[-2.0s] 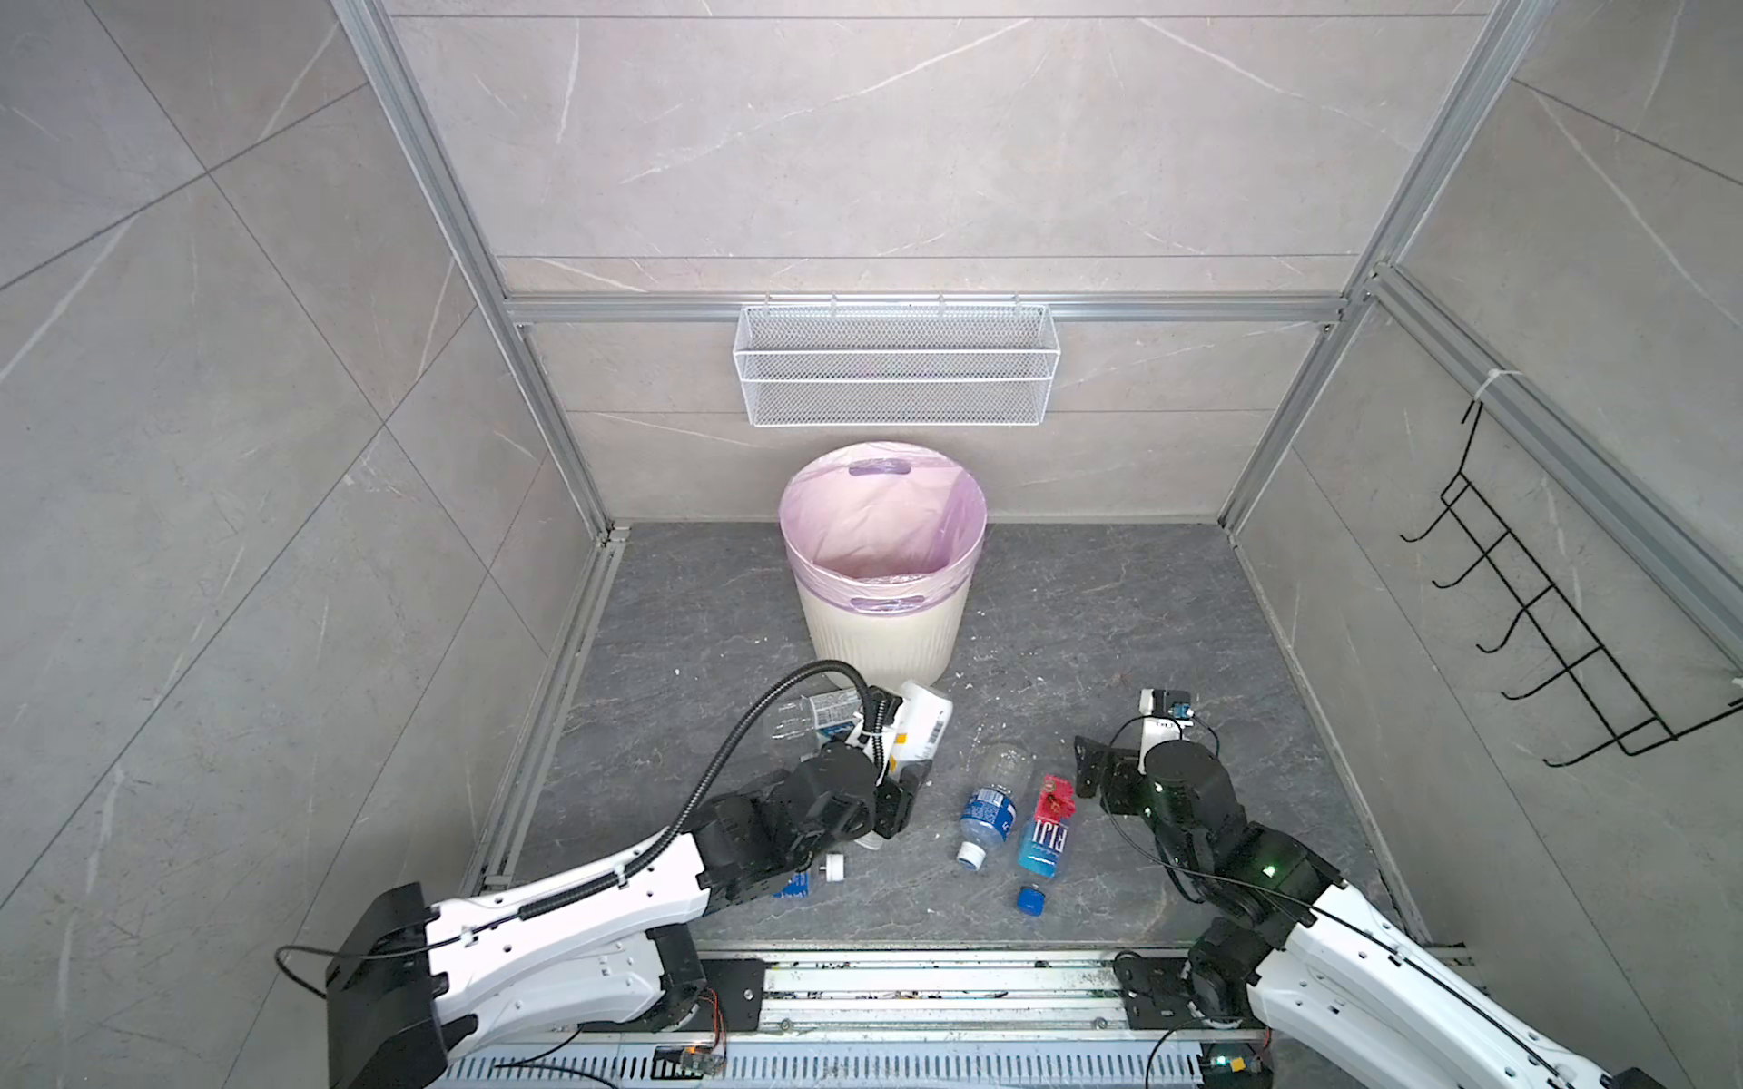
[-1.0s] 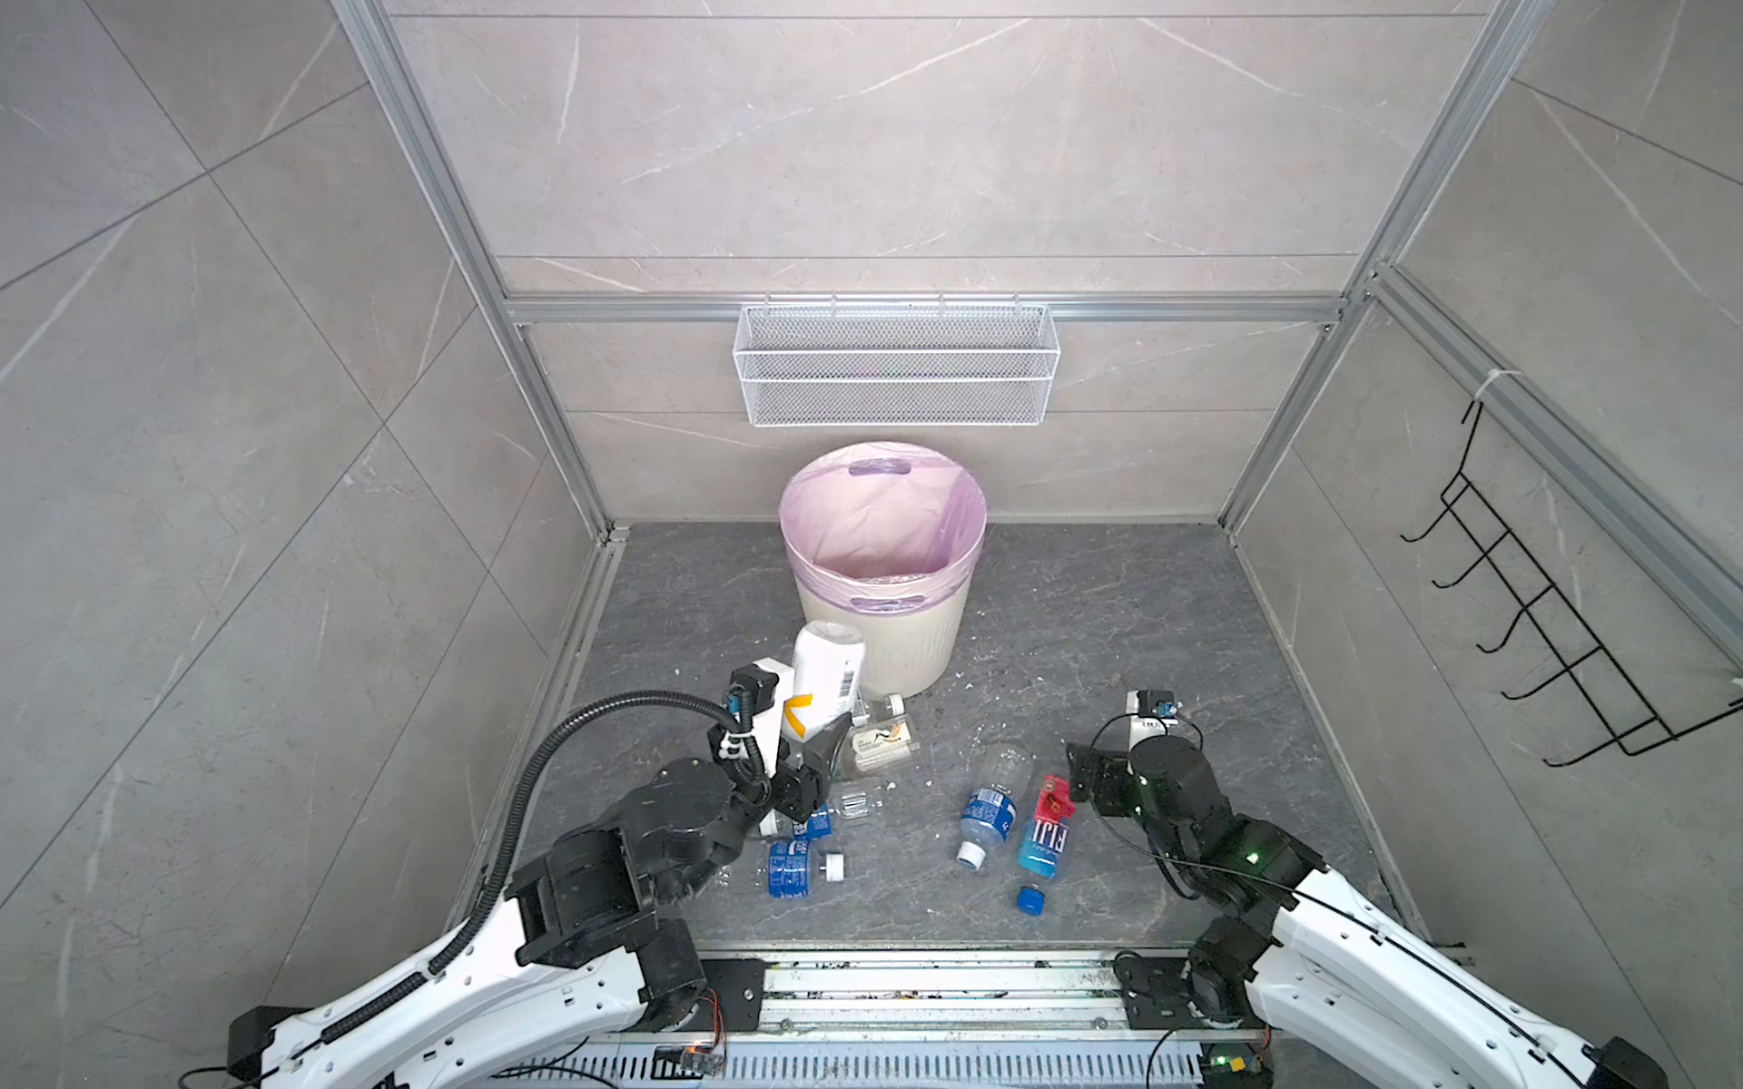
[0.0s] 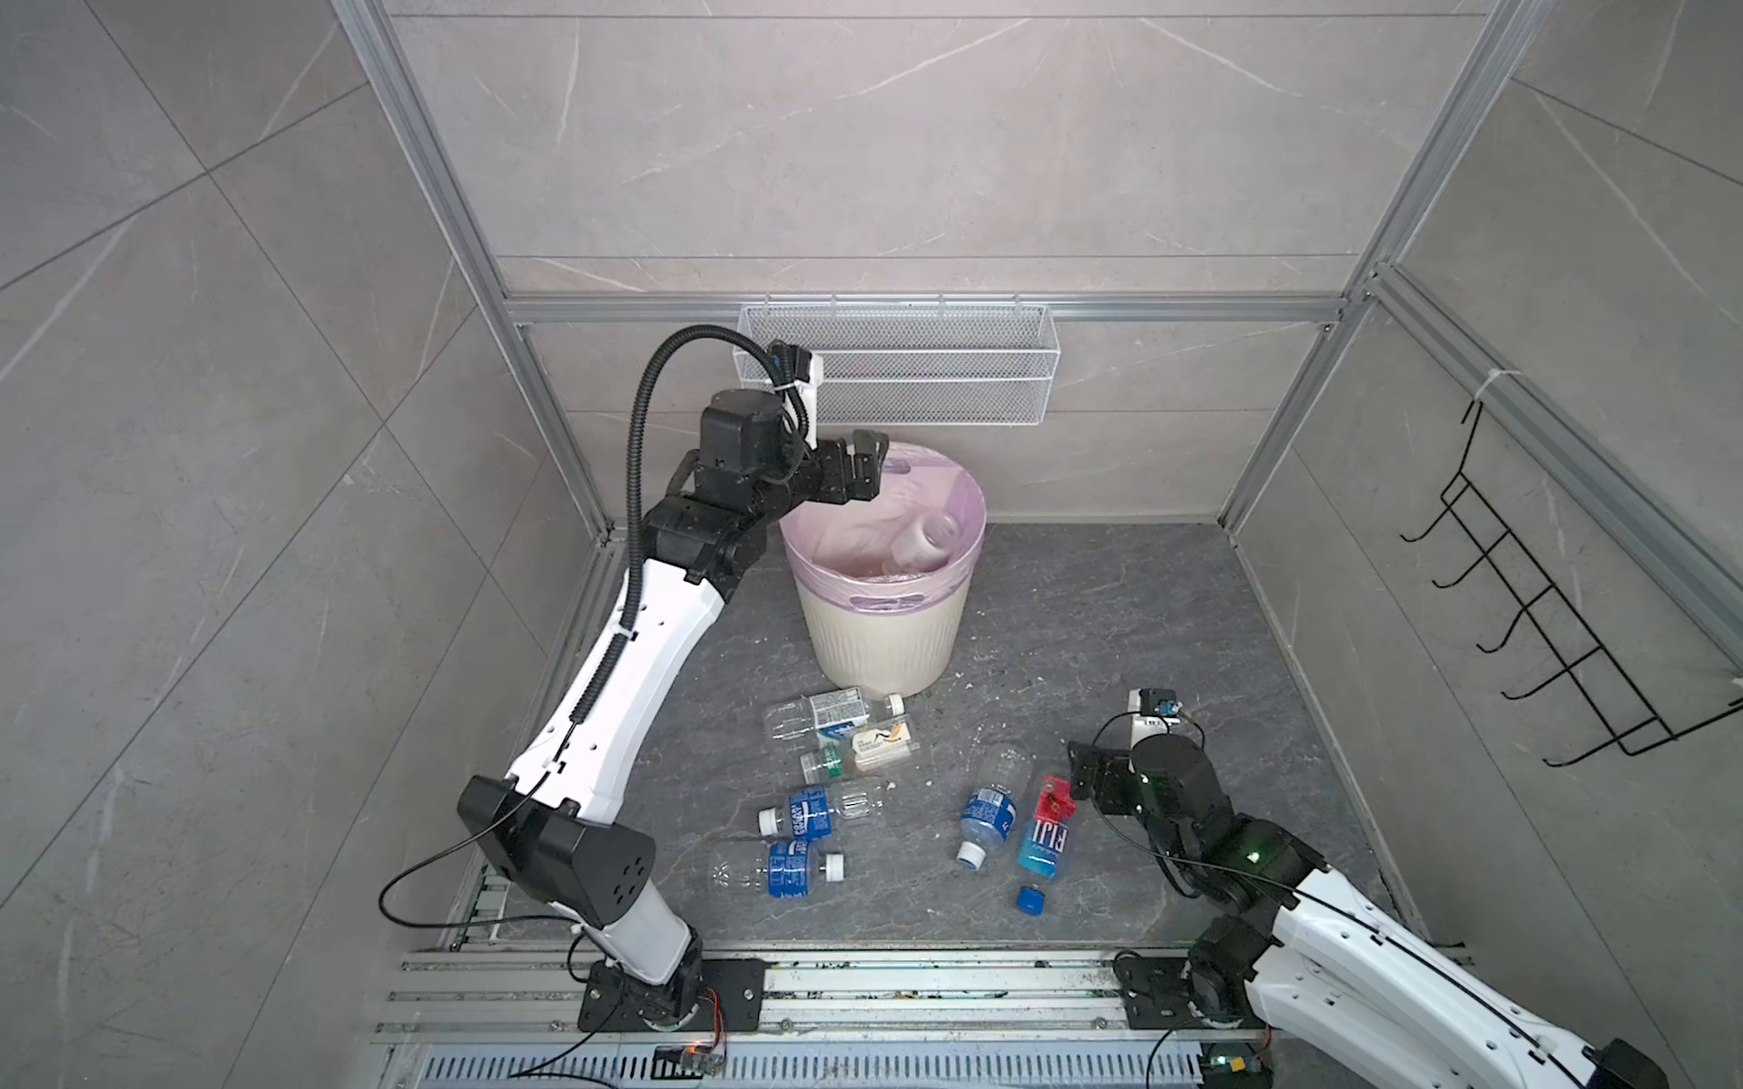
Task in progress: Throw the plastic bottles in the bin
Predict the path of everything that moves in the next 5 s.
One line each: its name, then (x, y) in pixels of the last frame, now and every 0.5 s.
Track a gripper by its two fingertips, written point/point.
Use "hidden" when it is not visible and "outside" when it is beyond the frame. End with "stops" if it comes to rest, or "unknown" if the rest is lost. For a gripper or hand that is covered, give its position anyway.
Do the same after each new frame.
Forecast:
red-label bottle with blue cap: (1046, 836) (1046, 836) (1046, 836) (1046, 836) (1049, 839) (1054, 841) (1061, 820) (1043, 770) (982, 681) (890, 572) (876, 562)
left gripper: (882, 438)/(877, 468) (847, 509)/(828, 547) (840, 636)/(823, 677) (880, 738)/(861, 776) (877, 773)/(855, 811) (874, 792)/(850, 828) (869, 787)/(845, 827) (861, 778)/(838, 819) (851, 766)/(832, 811) stops
right gripper: (1068, 743)/(1073, 792) (1065, 743)/(1070, 792) (1051, 773)/(1059, 822) (1027, 817)/(1035, 866) (1021, 825)/(1068, 841) (1024, 830)/(1076, 839) (1034, 816)/(1085, 814) (1023, 769)/(1072, 761) (973, 657)/(1010, 658) (900, 475)/(908, 507) (944, 504)/(958, 551)

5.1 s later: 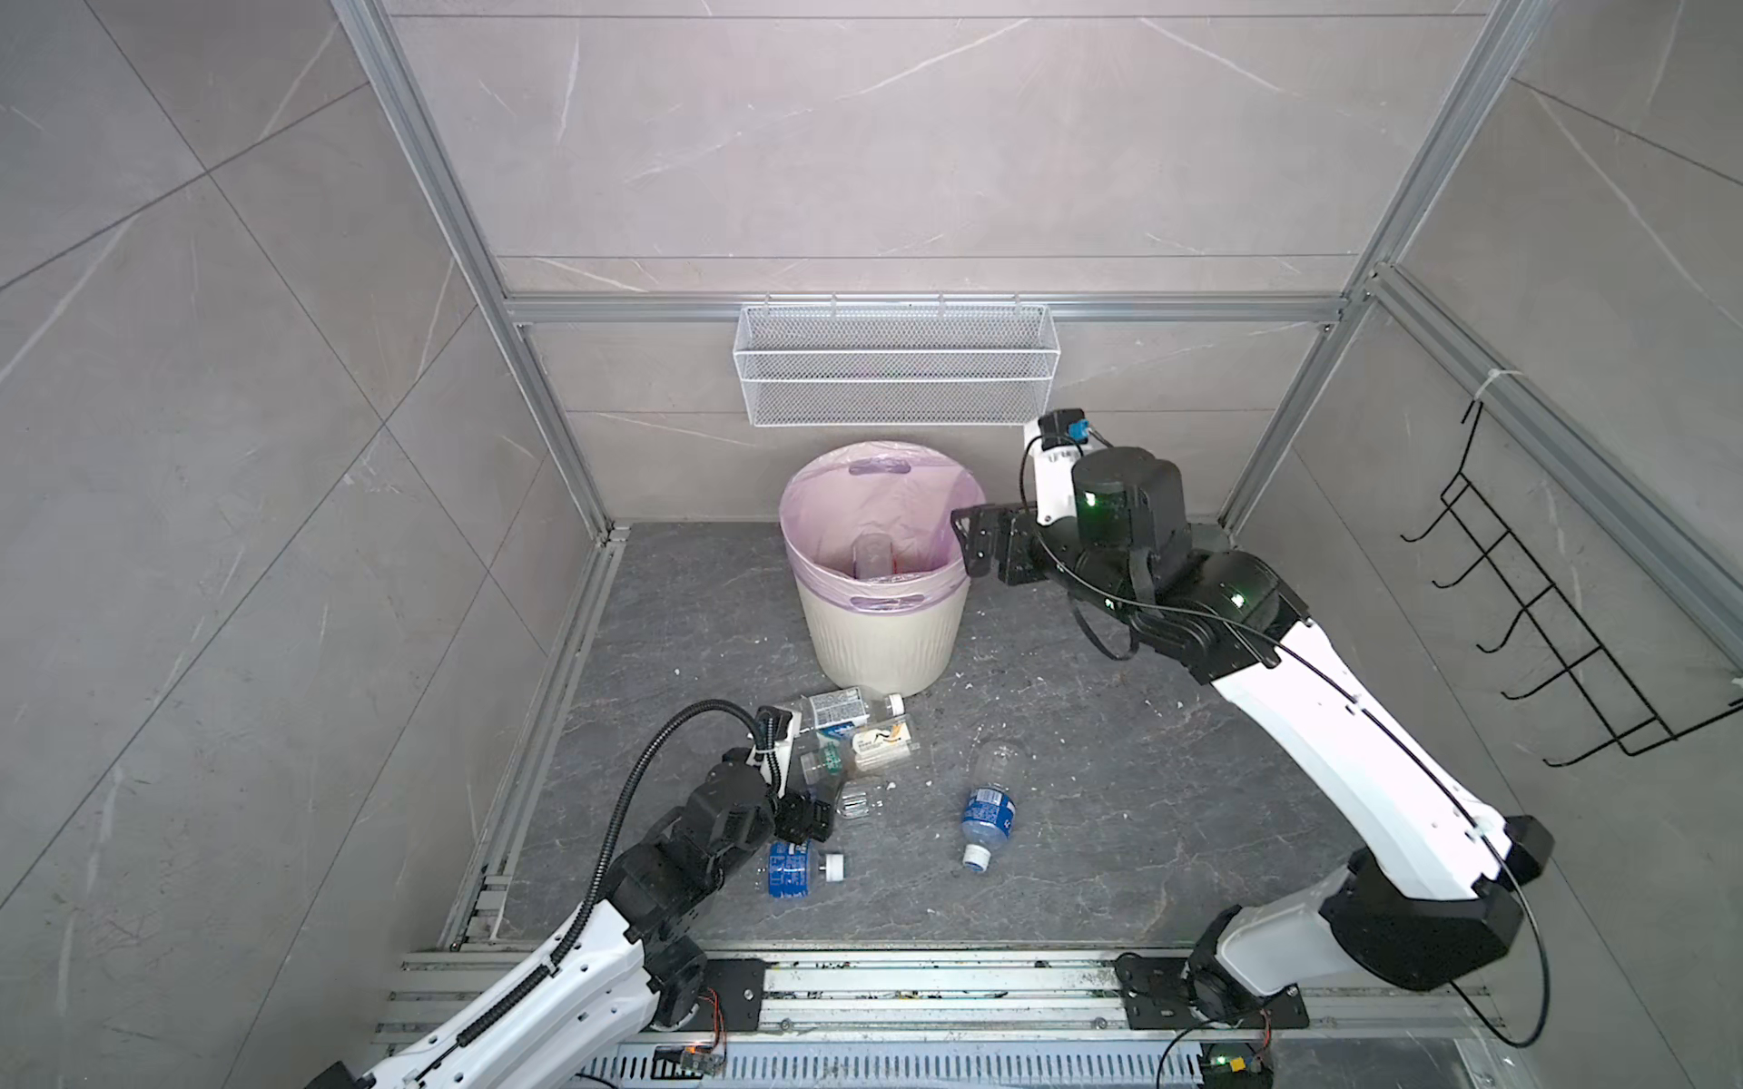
clear bottle with blue label: (991, 800) (991, 800) (991, 800) (991, 800) (991, 800) (991, 800) (984, 800) (974, 798) (966, 797) (957, 788) (952, 776)
right gripper: (953, 515)/(970, 564) (978, 653)/(983, 704) (979, 732)/(986, 780) (969, 770)/(982, 812) (963, 785)/(998, 814) (963, 797)/(1008, 808) (959, 802)/(1005, 804) (951, 805)/(998, 802) (944, 805)/(990, 797) (934, 797)/(981, 789) (926, 786)/(975, 778)

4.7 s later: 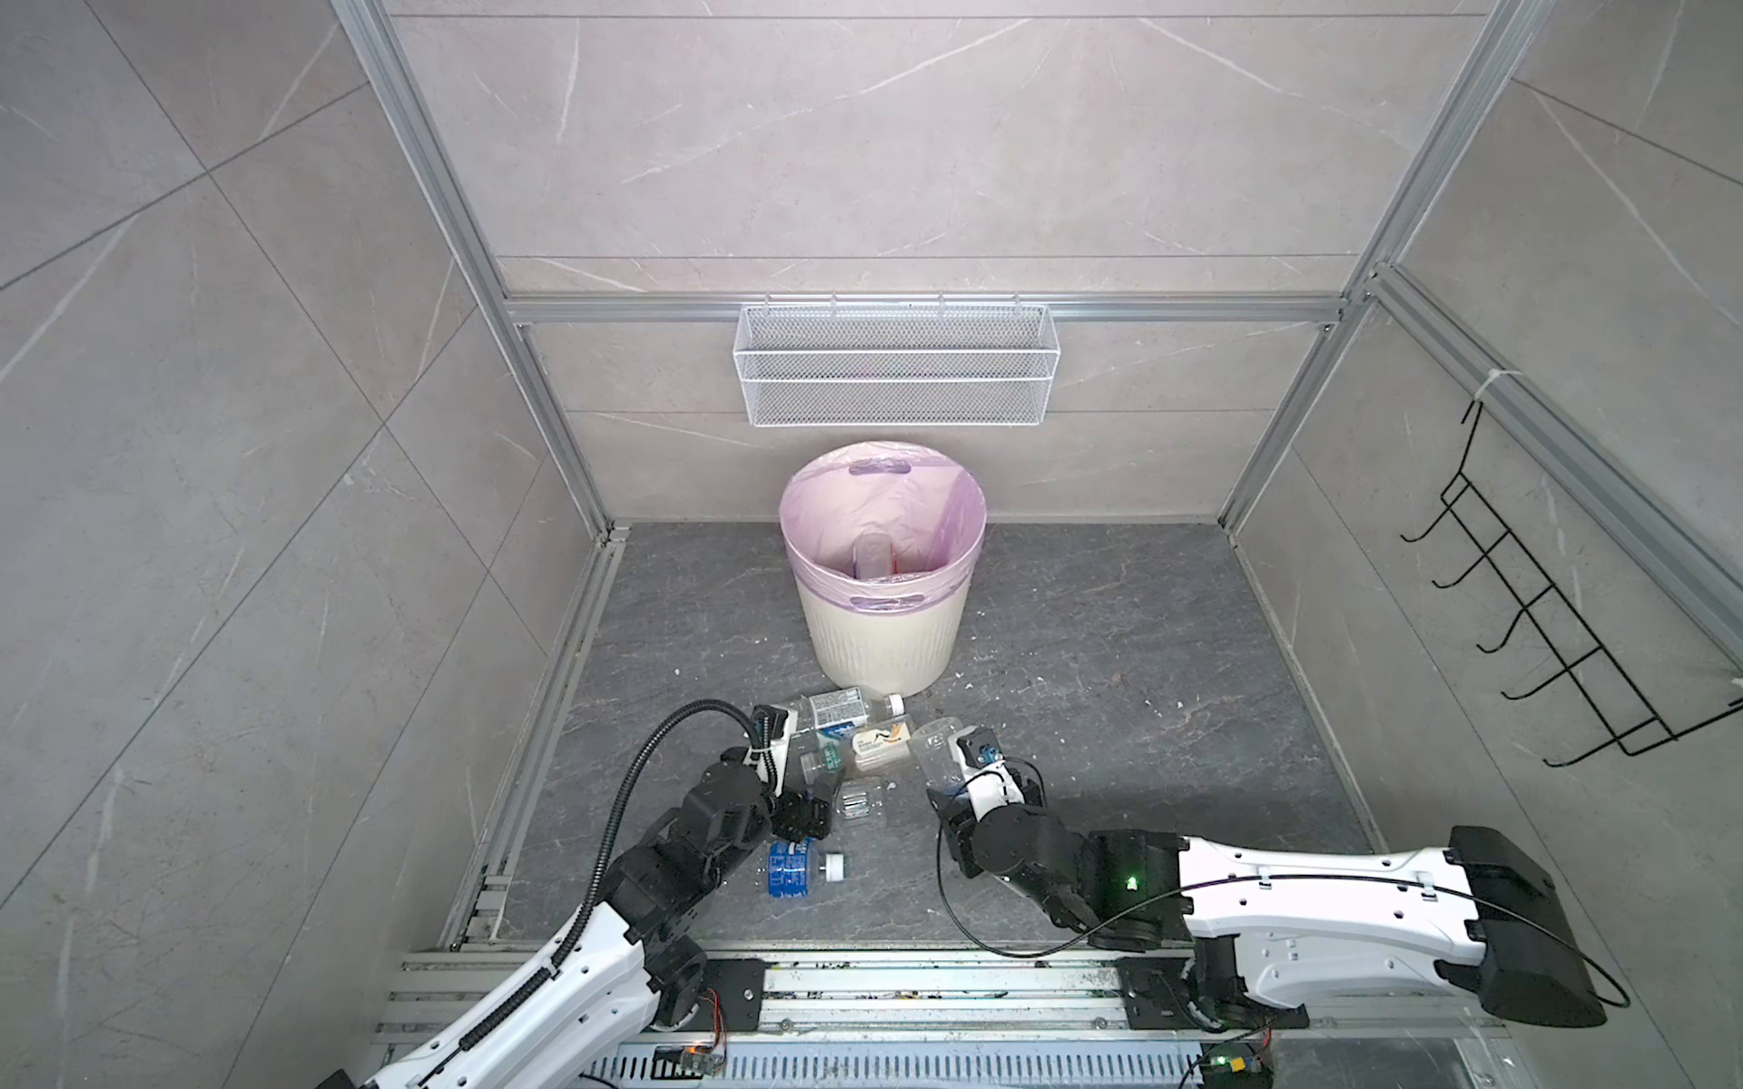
clear bottle with blue label: (953, 781) (950, 770) (942, 686) (886, 553) (905, 546) (922, 547) stops
right gripper: (929, 792)/(978, 784) (923, 781)/(972, 773) (910, 692)/(967, 683) (882, 403)/(888, 446) (908, 457)/(922, 508) (959, 543)/(981, 601) (1004, 633)/(1032, 695) (1023, 698)/(1053, 762) (1025, 737)/(1054, 800) (1020, 760)/(1046, 819) (1019, 758)/(1043, 815)

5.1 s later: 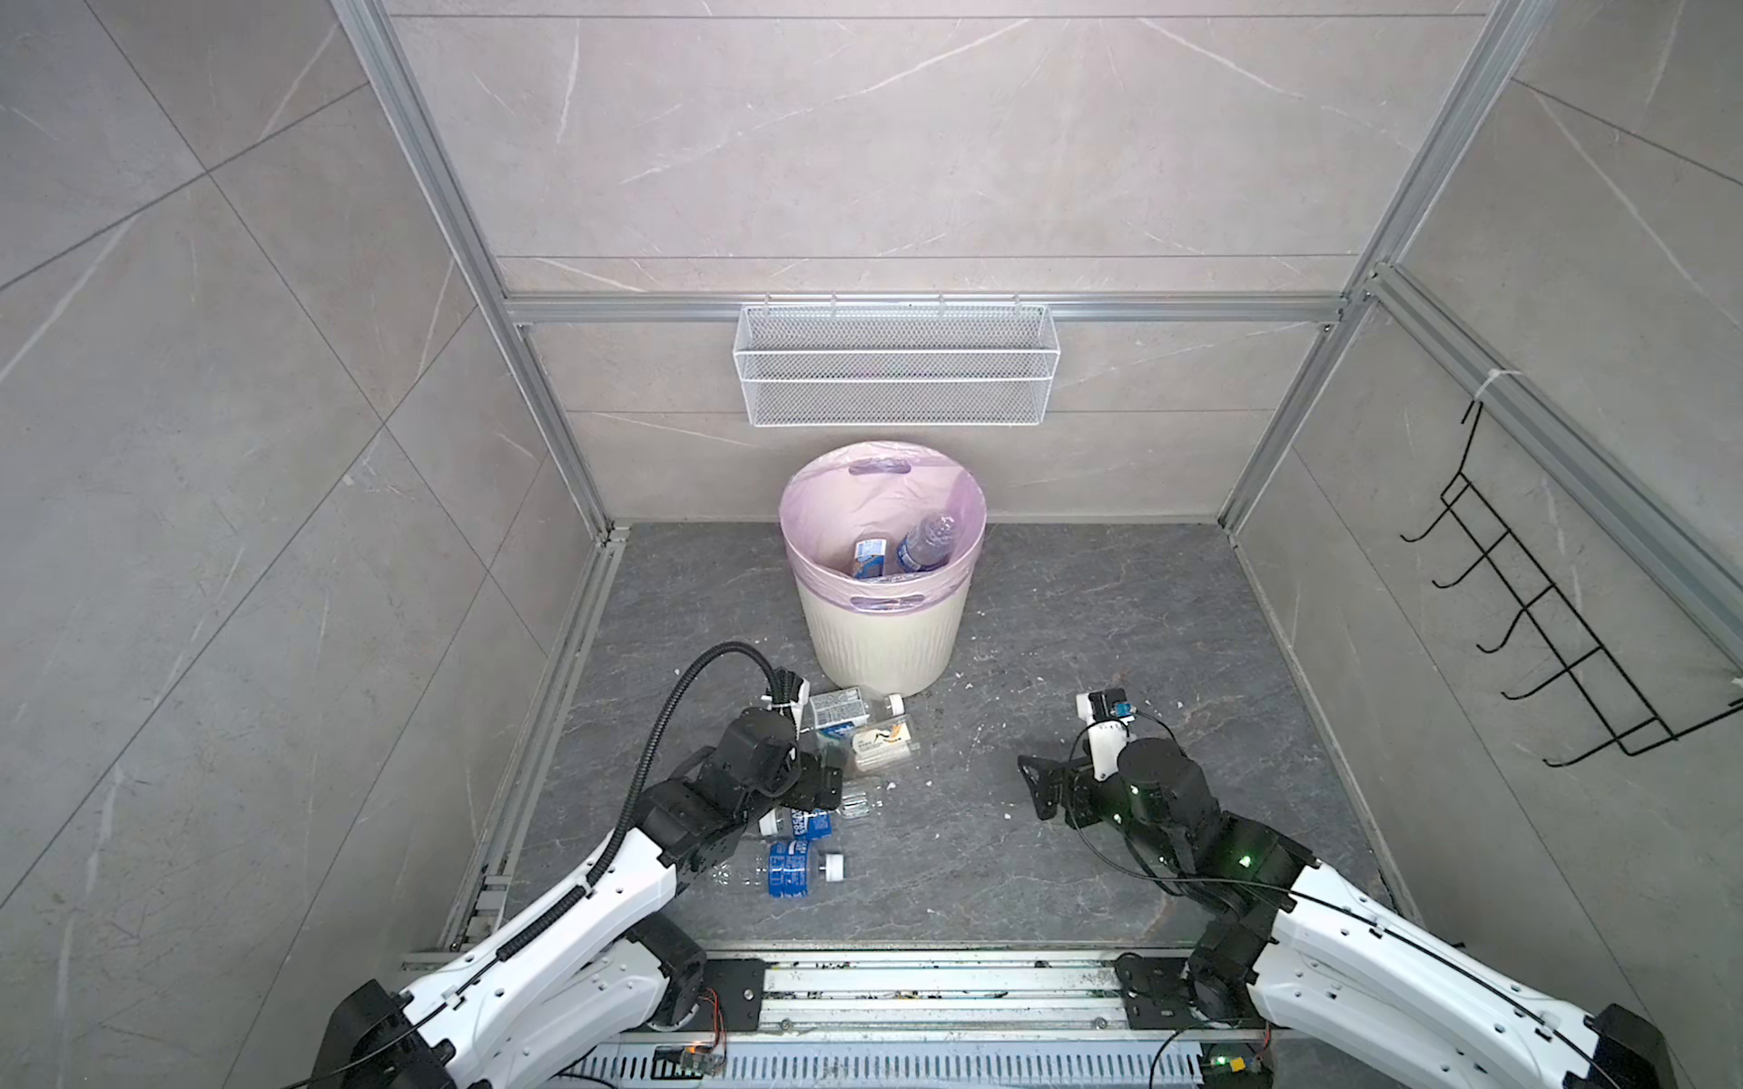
clear bottle with blue label: (825, 809) (825, 809) (825, 809) (825, 809) (828, 808) (844, 807) (878, 799) (905, 790) (909, 786) (915, 780) (922, 775)
clear bottle with blue label: (776, 868) (776, 868) (776, 868) (776, 868) (776, 867) (776, 862) (776, 845) stops
left gripper: (853, 746)/(836, 792) (871, 779)/(858, 828) (863, 803)/(853, 858) (859, 806)/(848, 865) (858, 807)/(848, 869) (874, 798)/(865, 859) (908, 790)/(900, 848) (932, 787)/(922, 846) (944, 787)/(931, 847) (953, 794)/(931, 848) (958, 803)/(927, 848)

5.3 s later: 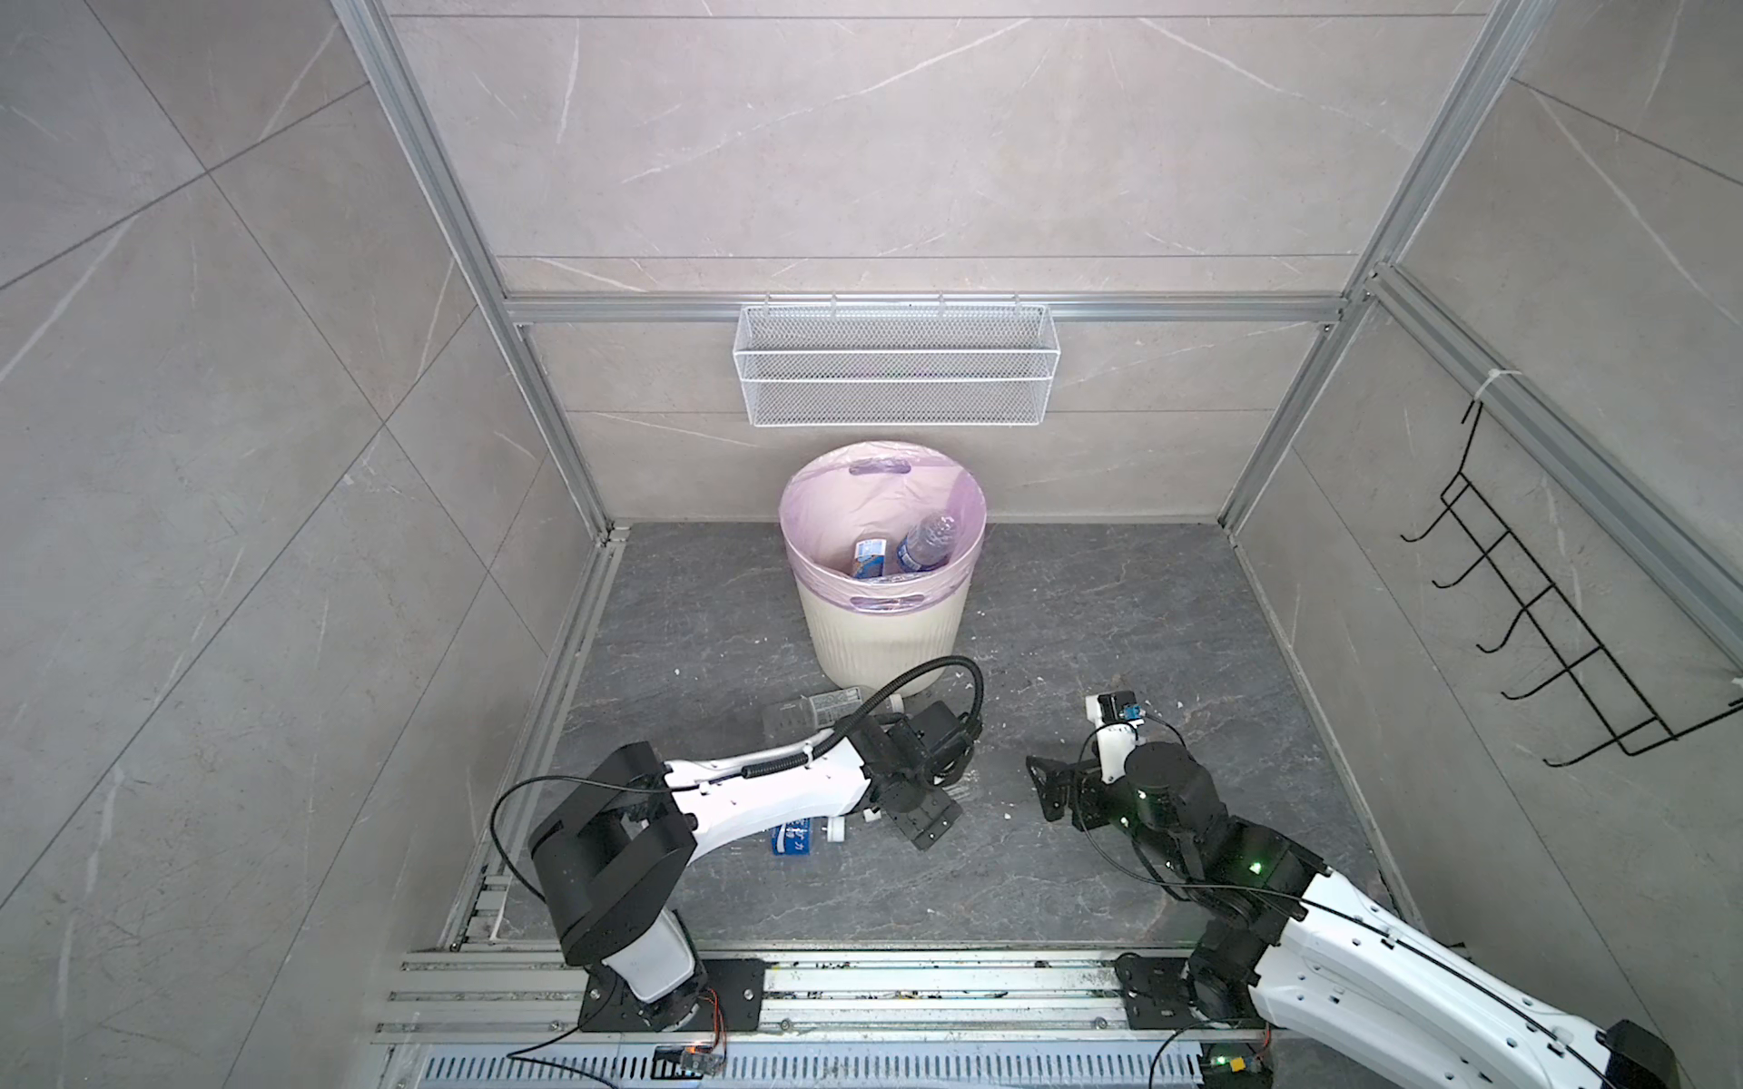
clear bottle with blue label: (923, 773) (924, 775) (925, 778) (908, 794) (869, 770) (842, 703) (856, 598) (866, 547) (861, 565) stops
left gripper: (956, 806)/(923, 847) (957, 802)/(925, 842) (958, 797)/(928, 837) (930, 805)/(900, 850) (862, 777)/(869, 805) (818, 712)/(861, 720) (846, 563)/(871, 582) (865, 468)/(854, 507) (833, 575)/(817, 619) (818, 676)/(803, 718) (806, 706)/(795, 747)
right gripper: (1027, 757)/(1051, 817) (1026, 758)/(1050, 818) (1024, 759)/(1049, 819) (1024, 760)/(1049, 819) (1024, 760)/(1049, 819) (1024, 758)/(1049, 818) (1025, 757)/(1050, 817) (1024, 759)/(1049, 819) (992, 768)/(1022, 827) (936, 782)/(968, 843) (900, 802)/(934, 864)

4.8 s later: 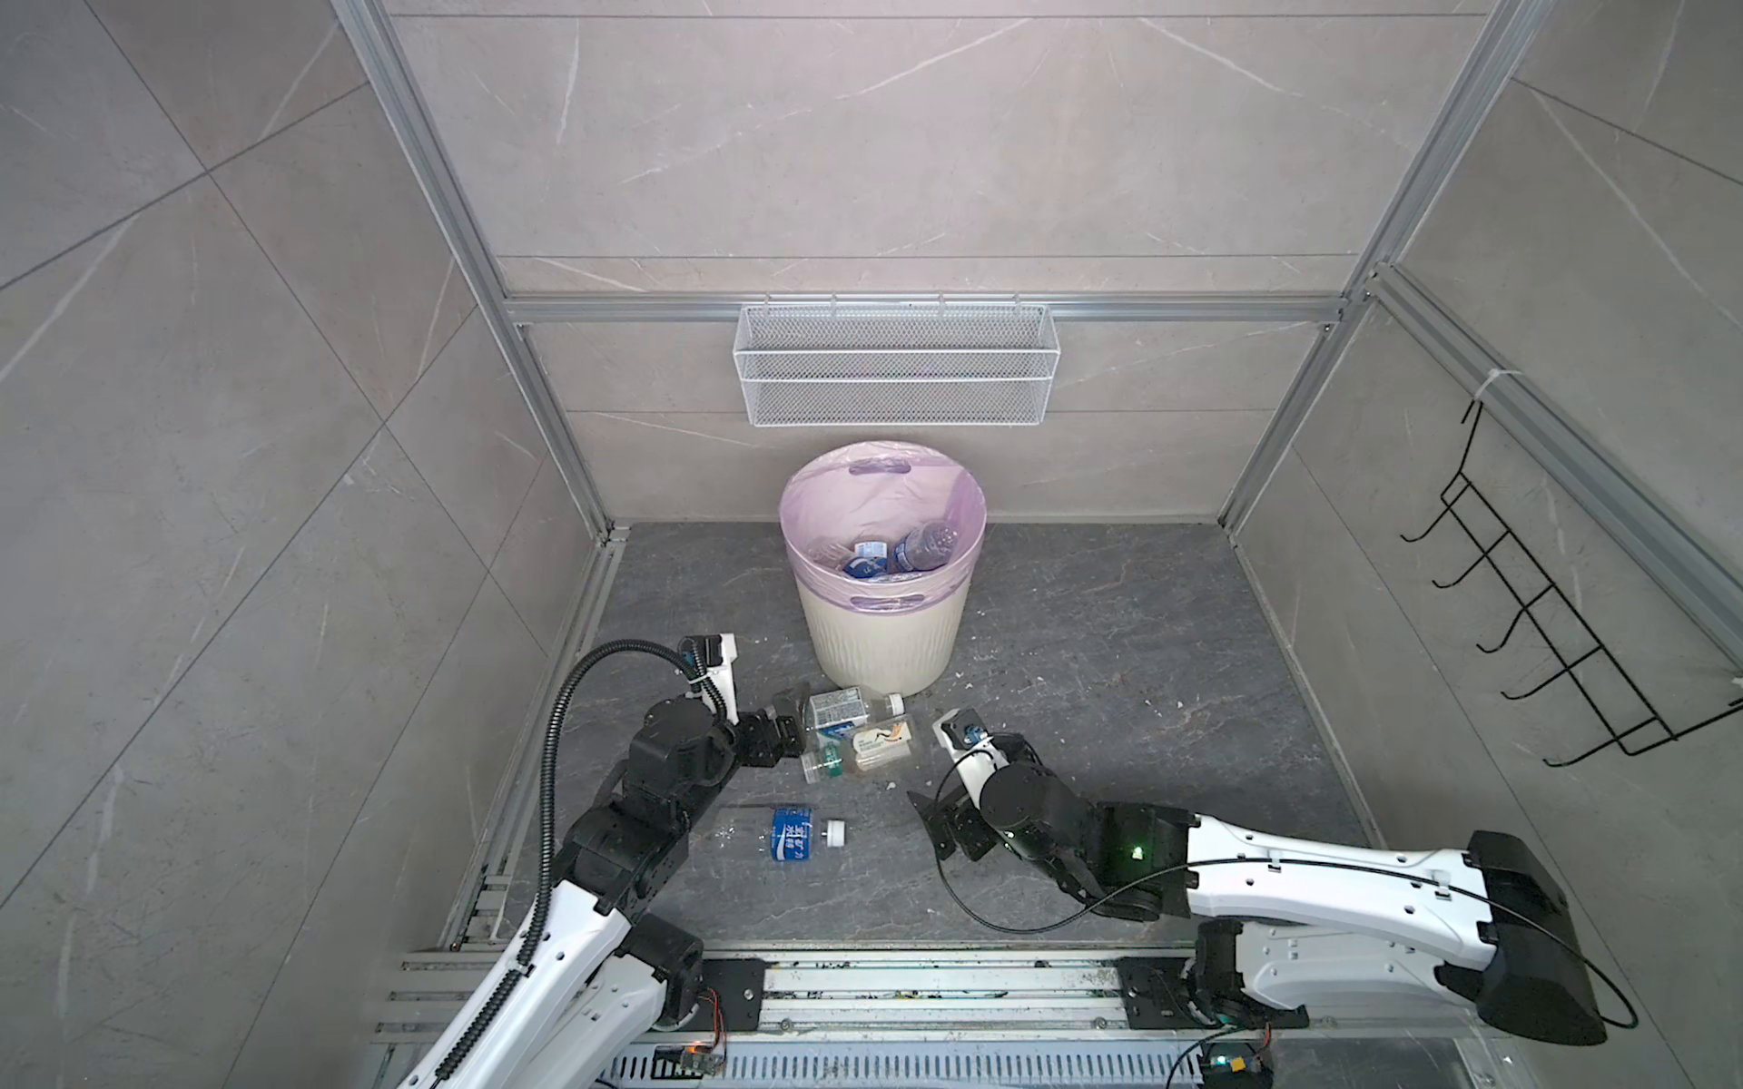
left gripper: (806, 697)/(795, 738) (806, 717)/(795, 758) (803, 721)/(793, 762) (797, 717)/(791, 758) (778, 706)/(782, 749) (766, 700)/(775, 743) (757, 702)/(771, 743) (750, 702)/(767, 742) stops
right gripper: (910, 792)/(942, 858) (888, 815)/(923, 874) (873, 836)/(907, 890) (845, 852)/(875, 907) (833, 809)/(822, 897) (821, 792)/(793, 892) (802, 792)/(771, 888) (787, 791)/(754, 883) (780, 787)/(748, 878) (775, 792)/(744, 880) (771, 798)/(738, 882)

